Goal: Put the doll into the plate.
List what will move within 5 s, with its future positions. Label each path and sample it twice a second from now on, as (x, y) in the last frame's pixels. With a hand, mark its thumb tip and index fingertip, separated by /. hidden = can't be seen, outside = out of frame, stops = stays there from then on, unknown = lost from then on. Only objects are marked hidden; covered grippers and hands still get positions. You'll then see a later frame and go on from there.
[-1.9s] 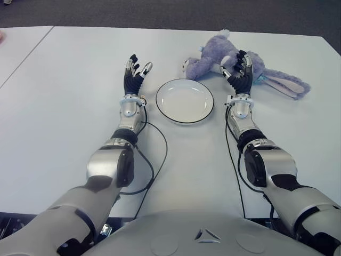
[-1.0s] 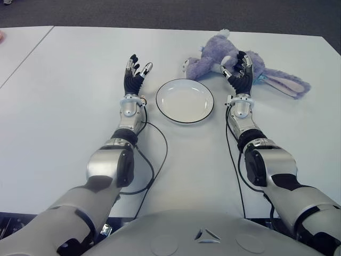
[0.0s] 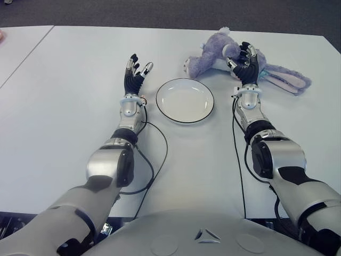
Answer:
purple plush rabbit doll: (239, 61) (239, 61) (239, 61) (239, 61) (239, 61) (241, 61) (242, 62) (250, 63) (257, 65) (258, 66) (258, 68)
right robot hand: (228, 59)/(244, 43) (228, 51)/(244, 34) (230, 47)/(245, 30) (229, 47)/(244, 28) (229, 56)/(242, 34) (230, 65)/(241, 41) (231, 73)/(241, 48) (242, 75)/(248, 51) (250, 74)/(257, 52) (254, 69)/(260, 52) (257, 63)/(263, 52)

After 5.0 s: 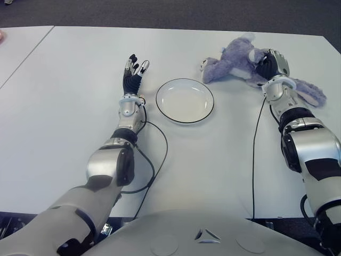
purple plush rabbit doll: (258, 68) (252, 70) (248, 70) (245, 69) (242, 68) (240, 67) (238, 66) (239, 65) (240, 63) stops
right robot hand: (257, 63)/(263, 52) (250, 61)/(250, 55) (245, 66)/(244, 60) (240, 65)/(240, 58) (235, 65)/(236, 56) (229, 66)/(232, 54) (221, 69)/(230, 52) (220, 69)/(232, 50) (226, 68)/(238, 43) (231, 69)/(244, 42) (237, 65)/(252, 37)

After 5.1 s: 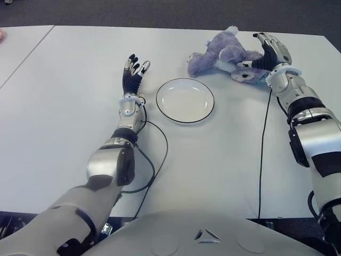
purple plush rabbit doll: (241, 62) (241, 62) (241, 62) (241, 62) (241, 62) (241, 62) (242, 63) (243, 64) (242, 66) (239, 66) (232, 62)
right robot hand: (238, 64)/(254, 35) (239, 62)/(256, 33) (240, 65)/(256, 38) (239, 70)/(254, 45) (237, 74)/(251, 52) (240, 74)/(251, 53) (242, 74)/(252, 55) (247, 70)/(257, 59) (247, 69)/(259, 59) (246, 67)/(259, 57) (241, 62)/(255, 53)

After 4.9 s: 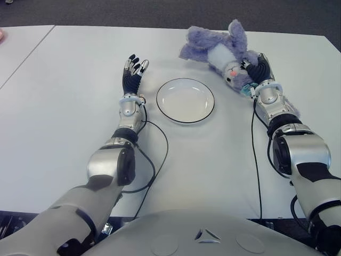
purple plush rabbit doll: (233, 62) (226, 58) (215, 46) (204, 41) (194, 41) (186, 53) (184, 77) (184, 91) (185, 93) stops
right robot hand: (242, 63)/(256, 54) (235, 59)/(249, 49) (229, 46)/(243, 33) (221, 42)/(232, 25) (214, 43)/(220, 22) (208, 56)/(213, 33) (202, 78)/(204, 57) (200, 91)/(201, 73) (200, 94)/(202, 77) (200, 93)/(200, 75) (198, 92)/(196, 70)

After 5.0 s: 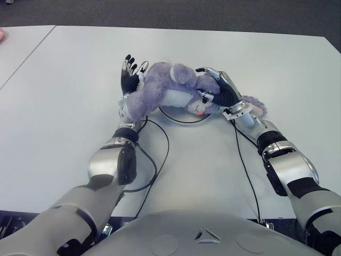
purple plush rabbit doll: (185, 93) (185, 91) (184, 89) (184, 85) stops
white plate with black rim: (186, 101) (186, 97) (186, 95) (186, 94) stops
right robot hand: (198, 92)/(196, 70) (199, 95)/(202, 62) (199, 92)/(205, 57) (202, 84)/(210, 54) (208, 66)/(218, 38) (212, 59)/(222, 31) (214, 55)/(226, 27) (222, 47)/(236, 18) (232, 48)/(249, 23) (243, 56)/(261, 39) (253, 65)/(273, 54)

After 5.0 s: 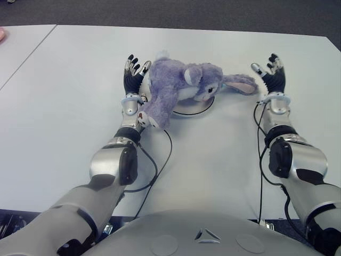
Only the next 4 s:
purple plush rabbit doll: (185, 85) (184, 85) (183, 85) (181, 84) (178, 84) (176, 83) stops
white plate with black rim: (187, 93) (186, 93) (185, 93) (183, 93) (181, 93) stops
right robot hand: (253, 65)/(273, 54) (243, 69)/(263, 58) (233, 73)/(252, 61) (227, 74)/(246, 61) (224, 73)/(241, 61) (220, 74)/(238, 60) (218, 76)/(238, 60) stops

